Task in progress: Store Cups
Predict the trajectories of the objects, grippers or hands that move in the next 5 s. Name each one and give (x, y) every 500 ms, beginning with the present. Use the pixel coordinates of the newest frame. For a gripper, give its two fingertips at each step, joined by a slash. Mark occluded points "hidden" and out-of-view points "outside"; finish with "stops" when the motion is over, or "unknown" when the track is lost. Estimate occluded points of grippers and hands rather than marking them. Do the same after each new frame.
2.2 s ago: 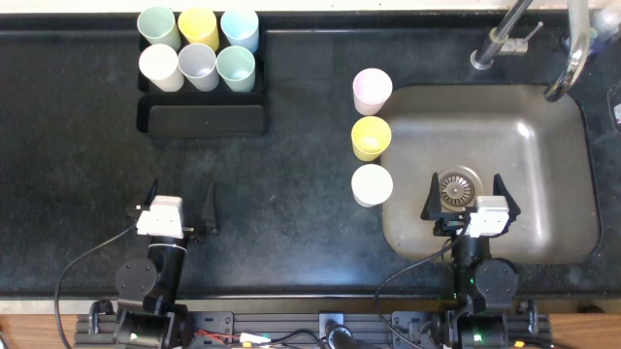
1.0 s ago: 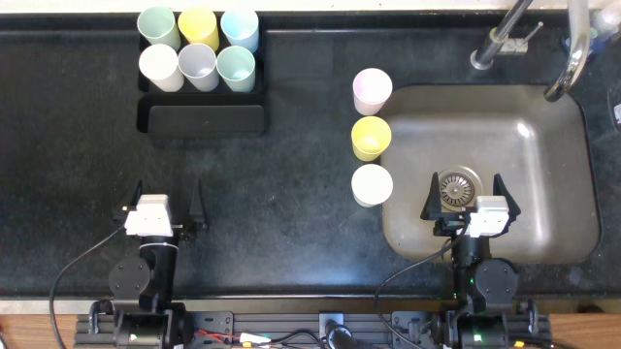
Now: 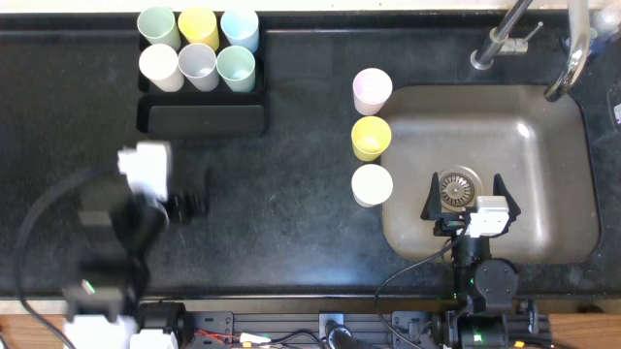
pink cup: (372, 91) (372, 91) (372, 91) (372, 91) (370, 91) (364, 89) (314, 90) (235, 93) (155, 96) (153, 98) (150, 100)
robot's left gripper: (152, 151)/(204, 157) (257, 41)/(311, 40) (334, 72)/(384, 67) (318, 85)/(364, 73) (317, 88)/(361, 75) (334, 88)/(344, 85) (339, 83)/(340, 83) (236, 44)/(237, 44) (132, 106)/(133, 105) (124, 112)/(125, 112) (126, 113)/(126, 112)

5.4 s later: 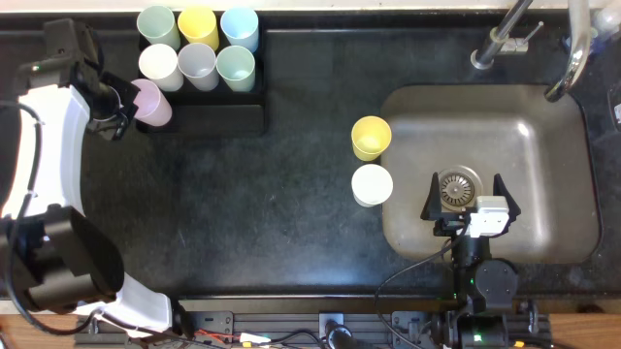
yellow cup: (371, 138) (371, 138) (371, 138) (371, 138) (371, 138) (371, 138) (368, 134) (365, 130) (232, 82) (202, 83) (198, 96)
robot's left gripper: (127, 113)/(127, 113) (131, 117)/(131, 116) (132, 115)/(132, 115) (125, 137)/(145, 96) (142, 99)/(171, 56) (329, 126)/(377, 115) (325, 137)/(371, 128) (346, 128)/(347, 128) (218, 81)/(218, 80) (174, 98)/(175, 97) (174, 107)/(174, 107)

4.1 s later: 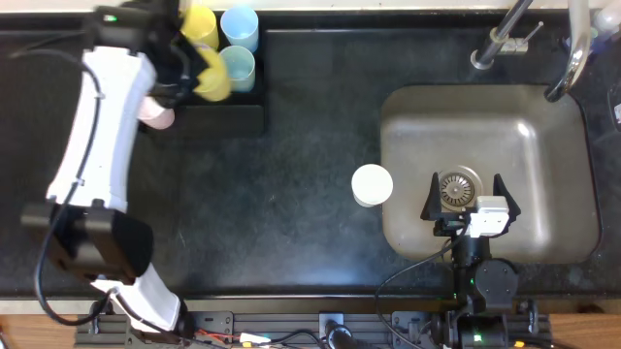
yellow cup: (206, 73) (201, 86) (197, 99) (196, 106) stops
robot's left gripper: (189, 84)/(189, 83) (175, 101)/(176, 101) (175, 110)/(176, 109) (180, 116)/(180, 116) (165, 136)/(195, 102) (126, 128)/(162, 85) (118, 146)/(176, 144) (143, 171)/(199, 174) (151, 175)/(205, 180) stops

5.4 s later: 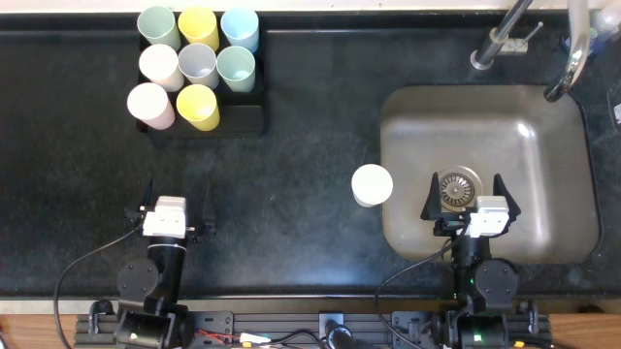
white cup: (372, 185) (372, 185) (372, 185) (372, 185) (373, 184) (371, 175) (320, 127) (242, 66) (235, 94) (239, 101) (239, 103)
robot's right gripper: (437, 174)/(493, 174) (447, 170)/(510, 164) (399, 189)/(445, 167) (388, 187)/(427, 163) (385, 183)/(422, 159) (394, 171)/(394, 170) (352, 89)/(352, 89) (249, 64)/(249, 64) (253, 83)/(253, 83) (255, 91)/(255, 91) (253, 90)/(253, 90)

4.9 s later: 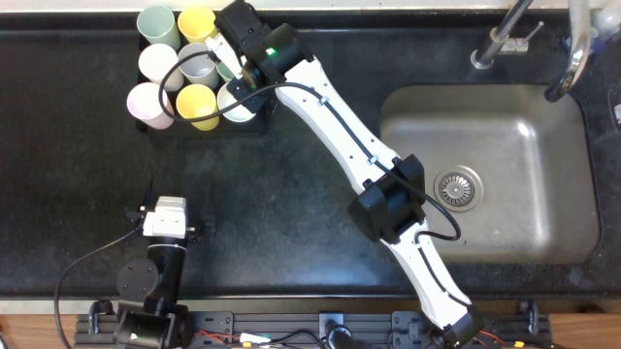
robot's right gripper: (253, 90)/(253, 90) (258, 100)/(258, 100) (247, 116)/(271, 87) (247, 109)/(275, 73) (246, 71)/(285, 33) (399, 29)/(467, 10) (405, 106)/(460, 103) (422, 121)/(479, 120) (465, 147)/(523, 157) (456, 168)/(512, 177) (451, 171)/(507, 178)

